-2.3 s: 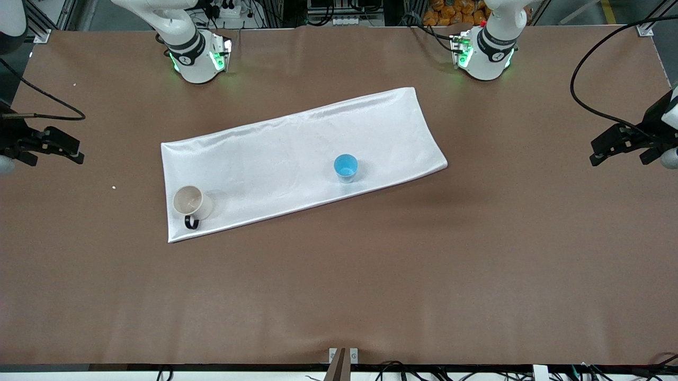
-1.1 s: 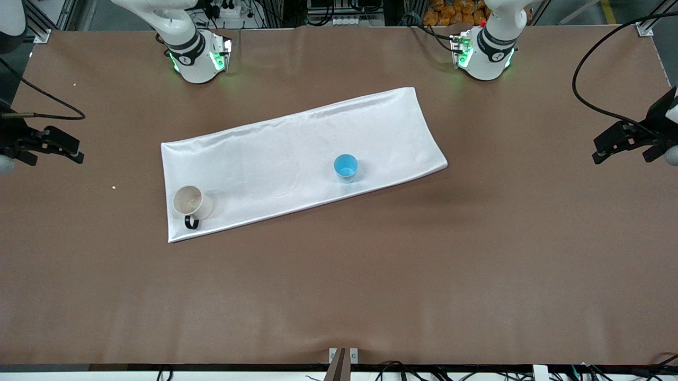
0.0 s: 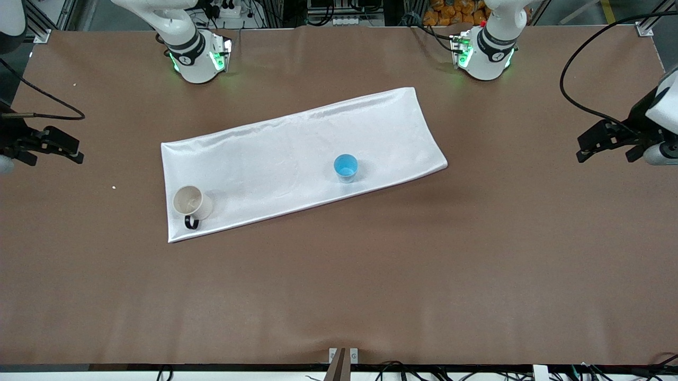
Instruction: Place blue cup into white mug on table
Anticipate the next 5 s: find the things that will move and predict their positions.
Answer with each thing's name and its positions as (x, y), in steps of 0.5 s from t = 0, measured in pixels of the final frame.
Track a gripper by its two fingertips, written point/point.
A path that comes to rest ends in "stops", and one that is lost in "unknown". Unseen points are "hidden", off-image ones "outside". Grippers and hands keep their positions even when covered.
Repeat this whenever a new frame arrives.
white mug: (192, 204) (192, 204) (192, 204) (192, 204) (192, 204) (192, 204) (192, 204) (194, 204) (196, 209) (202, 218) (238, 228)
robot's left gripper: (580, 160)/(626, 159) (559, 158)/(603, 159) (496, 154)/(537, 153) (444, 160)/(481, 157) (397, 158)/(433, 154) (372, 161)/(405, 156) (357, 158)/(388, 156) (348, 160)/(377, 159) (345, 166)/(373, 165) (346, 166)/(371, 164) (353, 169)/(361, 169)
robot's right gripper: (38, 162)/(81, 160) (39, 162)/(81, 160) (70, 194)/(110, 190) (127, 233)/(161, 228) (156, 243)/(187, 237) (166, 238)/(195, 233) (170, 228)/(197, 224) (191, 227)/(197, 226) (193, 234)/(199, 233) (195, 245)/(201, 244) (232, 257)/(239, 256)

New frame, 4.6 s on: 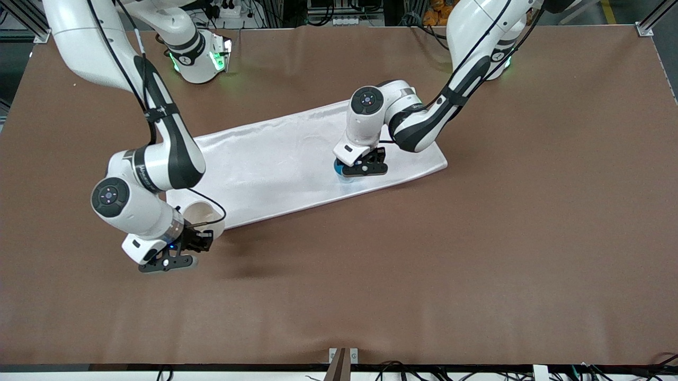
white mug: (204, 220) (247, 230) (260, 239) (261, 245) (262, 247) (260, 244) (256, 237) (253, 230) stops
blue cup: (345, 167) (346, 169) (352, 177) (375, 186) (403, 194) (417, 196) (419, 195) stops
robot's left gripper: (346, 167)/(370, 165) (355, 171)/(359, 170) (363, 175)/(364, 175) (384, 182)/(386, 182) (419, 194)/(420, 194) (429, 195)/(431, 194) (435, 194)/(437, 194) stops
robot's right gripper: (200, 249)/(207, 248) (241, 257)/(247, 257) (253, 266)/(260, 266) (255, 273)/(261, 273) (255, 275)/(261, 275) (265, 269)/(272, 268) (255, 264)/(261, 263) (249, 256)/(255, 255) stops

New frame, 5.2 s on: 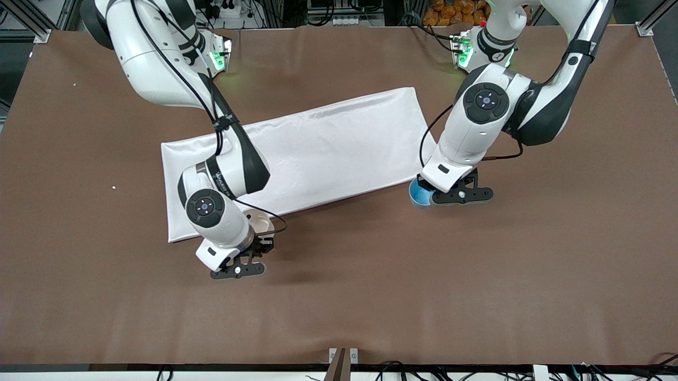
white mug: (257, 226) (272, 235) stops
blue cup: (422, 194) (422, 194) (422, 194) (416, 192) (380, 188) (332, 189) (316, 198) (300, 207) (289, 214) (286, 216) (281, 219)
robot's left gripper: (436, 193)/(437, 193) (436, 193)/(437, 193) (435, 193)/(437, 193) (434, 193)/(436, 193) (400, 187)/(401, 187) (335, 193)/(336, 193) (311, 206)/(312, 205) (303, 212)/(304, 212) (301, 212)/(302, 212) (297, 215)/(298, 215) (293, 218)/(294, 218)
robot's right gripper: (253, 254)/(260, 253) (268, 261)/(274, 260) (266, 264)/(277, 263) (249, 267)/(280, 264) (173, 265)/(207, 261) (116, 247)/(153, 245) (89, 207)/(127, 207) (93, 203)/(130, 203) (87, 194)/(124, 195) (101, 201)/(138, 201) (180, 239)/(213, 241)

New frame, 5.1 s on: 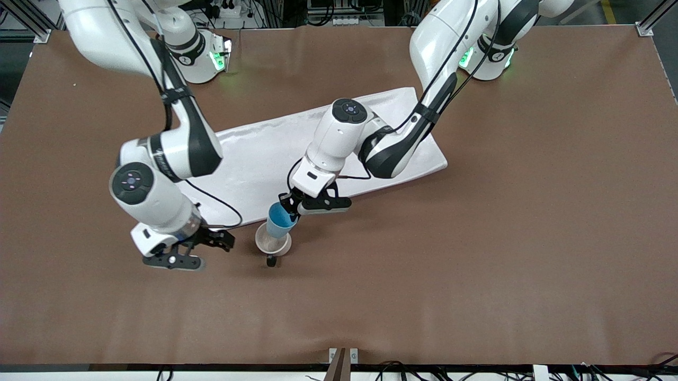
blue cup: (280, 220) (279, 221) (278, 222) (276, 228) (274, 235) stops
robot's left gripper: (292, 219)/(293, 219) (289, 220)/(291, 220) (289, 222)/(290, 222) (290, 226)/(291, 226) (279, 225)/(299, 224) (273, 225)/(302, 224) (276, 222)/(307, 219) (299, 226)/(332, 220) (346, 223)/(381, 216) (415, 209)/(450, 204) (469, 187)/(509, 185)
robot's right gripper: (194, 245)/(227, 248) (209, 262)/(241, 266) (166, 262)/(201, 261) (138, 240)/(175, 235) (111, 218)/(150, 212) (113, 216)/(152, 210) (102, 198)/(142, 193) (72, 178)/(116, 172) (66, 166)/(110, 159) (86, 154)/(126, 149) (89, 145)/(129, 141)

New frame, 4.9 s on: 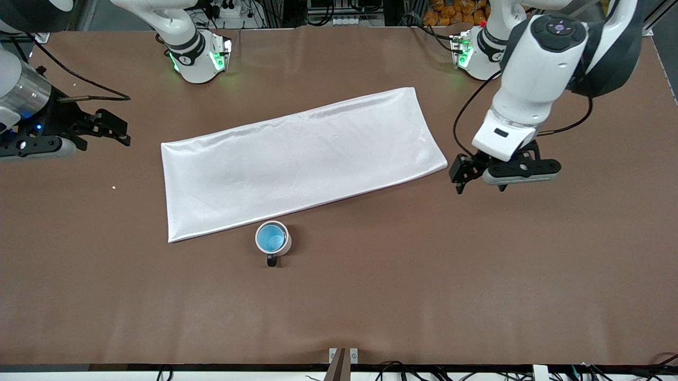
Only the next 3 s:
robot's left gripper: (459, 192)/(498, 189) (514, 172)/(557, 174) (557, 166)/(603, 169) (572, 153)/(620, 155) (575, 150)/(621, 151) (578, 148)/(624, 149) (582, 146)/(628, 147)

